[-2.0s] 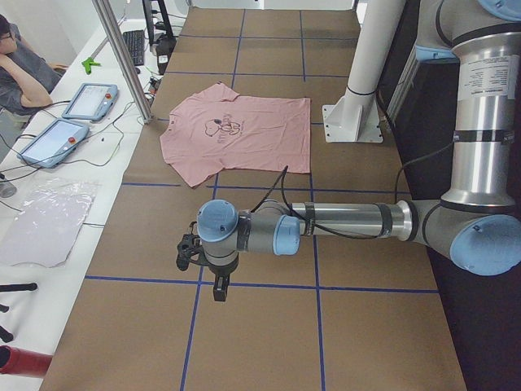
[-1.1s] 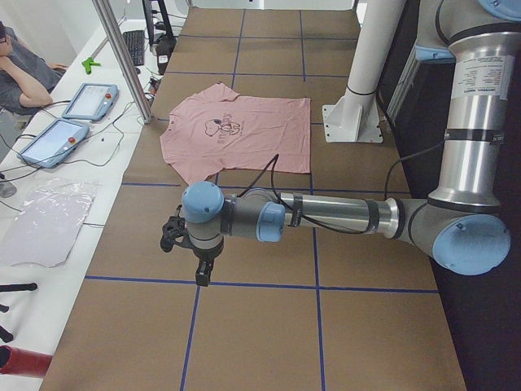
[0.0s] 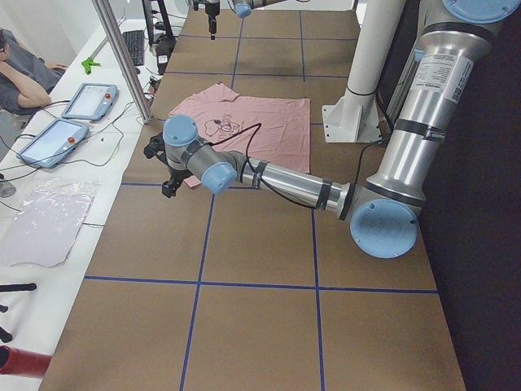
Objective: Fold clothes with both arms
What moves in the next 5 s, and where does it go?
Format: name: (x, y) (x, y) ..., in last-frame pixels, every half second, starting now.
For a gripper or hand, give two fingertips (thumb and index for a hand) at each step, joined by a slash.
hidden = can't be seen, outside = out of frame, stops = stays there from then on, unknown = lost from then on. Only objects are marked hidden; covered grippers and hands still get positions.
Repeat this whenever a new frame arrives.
hand on the right: (5, 47)/(7, 43) (5, 48)/(8, 44) (6, 48)/(8, 43) (5, 46)/(8, 41) (14, 47)/(17, 43) (58, 61)/(64, 60) (72, 64)/(79, 65) (82, 65)/(89, 68) (90, 66)/(97, 70) stops
hand on the left: (61, 69)/(68, 67) (61, 69)/(68, 67) (61, 69)/(68, 67) (61, 69)/(68, 67) (61, 68)/(68, 67) (60, 64)/(67, 68) (54, 51)/(58, 52) (48, 36)/(48, 34) (43, 24)/(39, 19) (39, 29)/(35, 29) (36, 31)/(33, 35)
robot's left gripper: (174, 191)/(189, 172) (173, 183)/(186, 164) (173, 180)/(185, 162) (173, 179)/(185, 161) (173, 179)/(185, 161) (173, 179)/(185, 161) (173, 179)/(185, 161) (173, 179)/(185, 161) (173, 178)/(185, 159) (174, 176)/(185, 157) (182, 174)/(191, 155)
robot's right gripper: (212, 45)/(211, 38) (211, 70)/(212, 63) (215, 82)/(216, 74) (217, 86)/(218, 78) (217, 86)/(218, 79) (217, 86)/(218, 82) (215, 85)/(215, 85) (209, 88)/(209, 88) (201, 97)/(201, 97) (200, 100)/(200, 98) (203, 101)/(205, 95)

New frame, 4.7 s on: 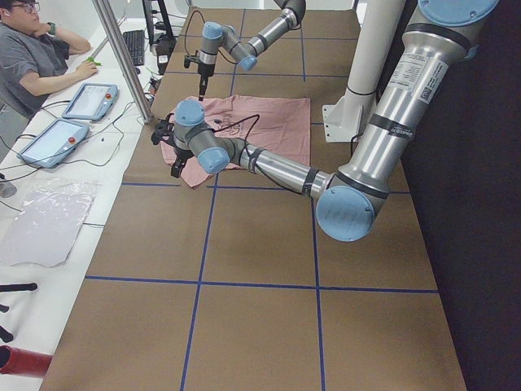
robot's left gripper: (177, 176)/(188, 157) (188, 176)/(194, 158) (187, 188)/(190, 172) (188, 192)/(191, 177) (189, 192)/(191, 179) (189, 189)/(191, 182) (190, 183)/(190, 183) (193, 161)/(193, 161) (196, 136)/(196, 136) (195, 132)/(195, 132) (194, 131)/(194, 130)
robot's right gripper: (200, 101)/(201, 96) (212, 97)/(215, 88) (219, 85)/(222, 75) (220, 80)/(222, 70) stops

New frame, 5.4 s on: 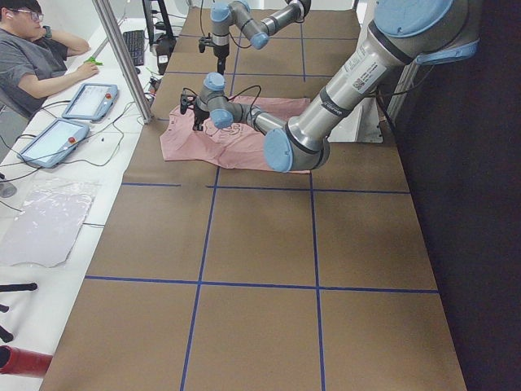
robot's left gripper: (195, 130)/(195, 129) (199, 130)/(199, 116) (210, 135)/(210, 118) (226, 142)/(227, 126) (230, 148)/(232, 132) stops
robot's right gripper: (221, 81)/(223, 71) (222, 81)/(224, 71) (242, 83)/(245, 74) (275, 89)/(278, 80) (296, 98)/(299, 89) (301, 101)/(303, 91) (304, 104)/(306, 93) (305, 104)/(307, 94) (307, 103)/(308, 98) (308, 100)/(308, 100) (306, 97)/(306, 97)

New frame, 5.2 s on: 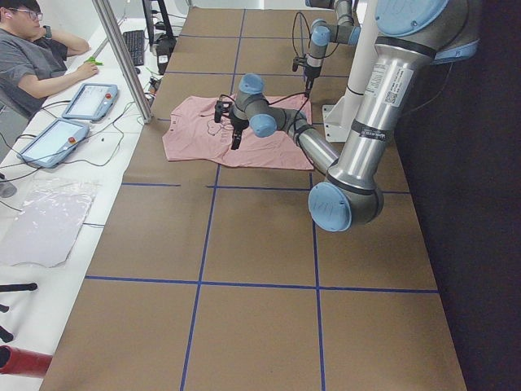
pink printed T-shirt: (241, 131) (241, 131) (241, 130) (241, 130) (241, 130) (241, 130) (241, 130) (241, 130) (247, 128) (257, 125) (266, 121)
robot's left gripper: (237, 152)/(238, 135) (272, 158)/(269, 141) (297, 165)/(291, 149) (305, 170)/(299, 155) (307, 173)/(300, 159) (307, 173)/(302, 161) (306, 170)/(303, 164) (308, 170)/(306, 166) (308, 165)/(308, 164) (314, 148)/(314, 148) (338, 126)/(338, 126)
robot's right gripper: (305, 97)/(305, 97) (302, 94)/(302, 94) (302, 92)/(302, 92) (302, 92)/(302, 92) (302, 92)/(302, 92) (301, 92)/(301, 92) (301, 91)/(301, 91) (301, 91)/(301, 91) (301, 91)/(301, 90) (308, 79)/(308, 79) (329, 68)/(329, 68)

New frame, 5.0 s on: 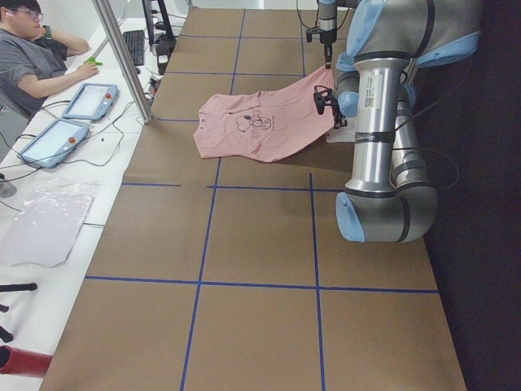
pink printed T-shirt: (266, 121) (268, 123) (254, 125) (249, 126) (245, 127) stops
robot's left gripper: (338, 125)/(338, 125) (327, 118)/(327, 117) (277, 126)/(277, 126) (246, 138)/(246, 137) (231, 154)/(231, 154) (223, 161)/(223, 161) (222, 161)/(222, 161) (217, 159)/(217, 153) (215, 152)/(216, 136) (219, 140)/(220, 123) (221, 139)/(221, 122)
robot's right gripper: (329, 67)/(329, 67) (307, 66)/(307, 66) (265, 65)/(265, 65) (239, 71)/(239, 71) (222, 81)/(222, 81) (215, 88)/(215, 88) (214, 88)/(214, 88) (213, 90)/(213, 85) (221, 89)/(222, 80) (246, 87)/(250, 80) (257, 91)/(260, 84)

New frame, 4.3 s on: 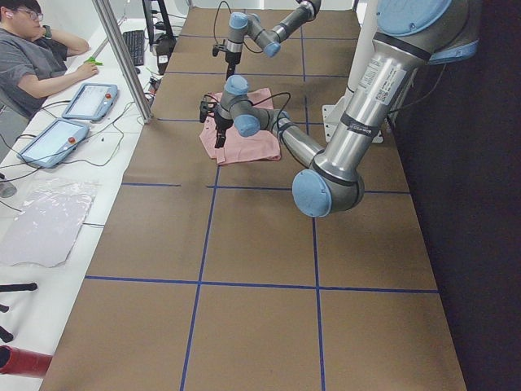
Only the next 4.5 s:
pink printed T-shirt: (242, 127) (242, 127) (242, 127) (242, 127) (243, 126) (250, 121) (264, 112) (268, 112) (271, 112) (273, 112)
robot's left gripper: (218, 142)/(219, 126) (220, 139)/(220, 122) (221, 139)/(221, 122) (221, 139)/(221, 122) (221, 139)/(221, 122) (221, 137)/(221, 120) (222, 134)/(222, 117) (225, 132)/(225, 114) (255, 132)/(250, 117) (282, 141)/(274, 129)
robot's right gripper: (239, 87)/(242, 80) (254, 90)/(258, 82) (260, 93)/(264, 85) (263, 95)/(265, 88) (266, 92)/(266, 91) (280, 86)/(280, 86) (311, 80)/(311, 80) (314, 80)/(315, 77) (282, 69)/(285, 65) (267, 66)/(271, 62)

